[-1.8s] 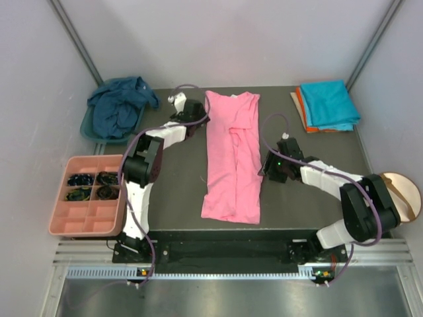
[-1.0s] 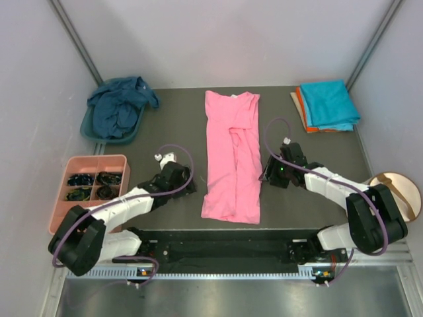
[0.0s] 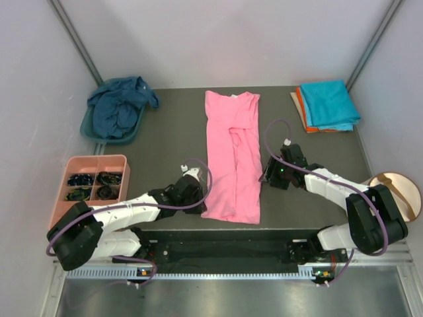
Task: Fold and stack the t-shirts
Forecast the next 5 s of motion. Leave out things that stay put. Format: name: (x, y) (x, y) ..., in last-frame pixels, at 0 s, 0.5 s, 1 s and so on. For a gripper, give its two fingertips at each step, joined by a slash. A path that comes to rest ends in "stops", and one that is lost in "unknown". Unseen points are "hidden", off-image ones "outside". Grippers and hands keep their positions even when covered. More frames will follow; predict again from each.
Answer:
pink t-shirt: (233, 157) (233, 158) (233, 158) (233, 158) (233, 158) (233, 158) (233, 151) (233, 143) (233, 136) stops
robot's left gripper: (204, 209)/(206, 209) (208, 211)/(208, 211) (209, 213)/(209, 213) (209, 216)/(209, 216) (209, 216)/(209, 216) (209, 217)/(209, 217) (217, 203)/(217, 203) (219, 169)/(219, 169) (218, 141)/(218, 141) (213, 139)/(213, 139) (213, 134)/(213, 133)
robot's right gripper: (261, 179)/(270, 183) (261, 181)/(270, 185) (262, 187)/(272, 191) (261, 209)/(271, 214) (256, 214)/(265, 218) (262, 220)/(262, 220) (257, 203)/(258, 203) (253, 165)/(253, 165) (255, 140)/(255, 140) (255, 132)/(255, 132) (256, 132)/(257, 132)

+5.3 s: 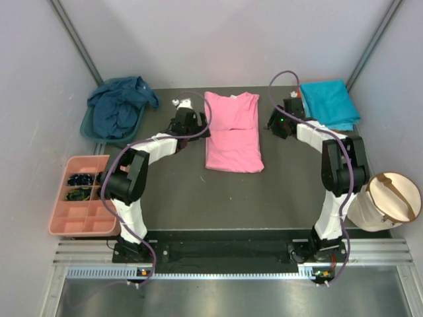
pink t-shirt: (233, 133) (233, 133) (233, 133) (233, 133) (233, 133) (233, 133) (230, 139) (228, 155) (227, 157) (227, 150) (226, 145)
robot's left gripper: (189, 134)/(208, 130) (179, 160)/(197, 154) (187, 172)/(199, 168) (198, 168)/(210, 166) (208, 166)/(214, 165) (212, 166)/(212, 166) (208, 173)/(208, 173) (206, 191)/(206, 191) (202, 188)/(202, 188) (202, 146)/(202, 146) (199, 128)/(200, 127)
robot's right gripper: (264, 127)/(273, 132) (270, 155)/(280, 160) (263, 170)/(272, 175) (256, 165)/(264, 169) (255, 163)/(263, 167) (258, 167)/(258, 167) (262, 171)/(262, 171) (265, 187)/(265, 187) (266, 178)/(267, 178) (254, 134)/(254, 134) (249, 116)/(249, 116)

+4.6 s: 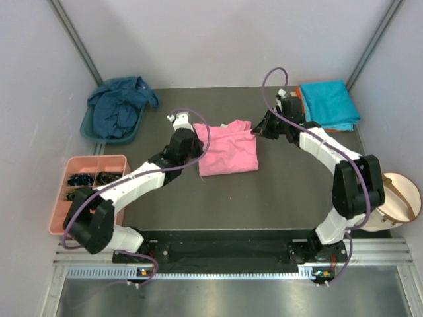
pink t-shirt: (227, 149) (226, 144) (225, 143) (224, 140) (224, 139) (224, 139) (224, 139) (224, 139) (223, 139) (218, 141) (222, 149)
robot's left gripper: (201, 143)/(201, 143) (200, 128)/(200, 128) (197, 128)/(198, 127) (198, 125)/(198, 125) (173, 123)/(191, 116) (170, 130)/(187, 122) (182, 121)/(199, 115) (208, 104)/(222, 102) (216, 113)/(229, 112) (193, 130)/(209, 125) (198, 156)/(216, 150)
robot's right gripper: (253, 132)/(253, 132) (249, 116)/(249, 116) (247, 118)/(247, 118) (246, 116)/(247, 116) (258, 110)/(265, 115) (263, 128)/(272, 134) (247, 156)/(257, 160) (231, 165)/(246, 170) (222, 155)/(236, 160) (228, 144)/(243, 150) (242, 129)/(257, 136)

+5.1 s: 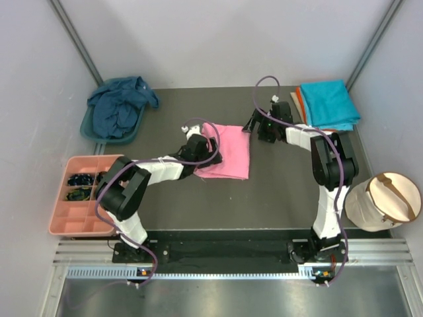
pink t-shirt: (225, 152) (223, 153) (223, 153) (223, 153) (223, 153) (223, 153) (222, 153) (220, 153) (219, 155) (230, 148) (251, 133)
robot's left gripper: (202, 163)/(220, 158) (179, 169)/(200, 164) (194, 130)/(216, 129) (215, 137)/(233, 137) (207, 152)/(223, 150) (207, 150)/(222, 148) (207, 151)/(222, 148) (207, 151)/(222, 149) (206, 152)/(221, 150) (187, 128)/(205, 124) (180, 135)/(199, 130)
robot's right gripper: (243, 131)/(258, 138) (246, 147)/(261, 154) (244, 147)/(258, 155) (244, 148)/(258, 155) (244, 148)/(258, 155) (240, 147)/(252, 155) (239, 151)/(248, 159) (222, 150)/(232, 158) (228, 161)/(229, 161) (236, 155)/(237, 155) (269, 111)/(270, 111)

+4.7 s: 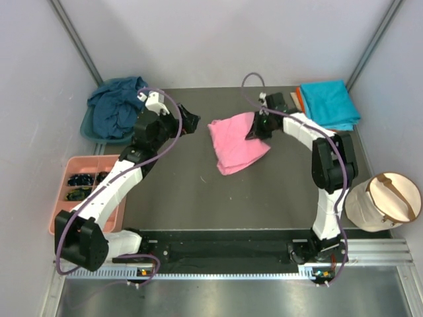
pink t-shirt: (238, 142) (258, 129) (279, 116) (299, 103) (309, 100) (319, 96) (320, 97) (322, 99) (325, 99) (328, 99) (329, 99)
robot's left gripper: (180, 121)/(199, 117) (180, 138)/(198, 134) (179, 144)/(198, 139) (180, 147)/(199, 142) (180, 148)/(199, 142) (181, 149)/(199, 144) (183, 148)/(201, 143) (188, 150)/(205, 144) stops
robot's right gripper: (248, 139)/(249, 139) (280, 112)/(281, 112) (300, 109)/(301, 109) (308, 90)/(309, 89) (315, 80)/(316, 80) (336, 84)/(337, 83) (336, 85)/(337, 85) (343, 92)/(345, 92) (343, 95)/(345, 95) (347, 97)/(348, 97) (348, 98)/(350, 98)

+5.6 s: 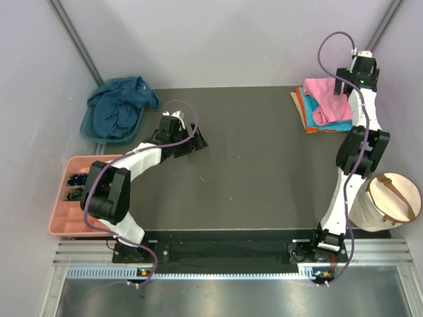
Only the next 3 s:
robot's left gripper: (190, 152)/(207, 145) (188, 155)/(205, 149) (187, 157)/(204, 152) (188, 157)/(205, 152) (189, 158)/(206, 153) (183, 155)/(201, 150) (160, 147)/(181, 141)
robot's right gripper: (342, 91)/(365, 92) (318, 82)/(341, 86) (307, 95)/(327, 100) (306, 109)/(326, 116) (305, 110)/(325, 117) (292, 103)/(313, 110) (274, 128)/(296, 130)

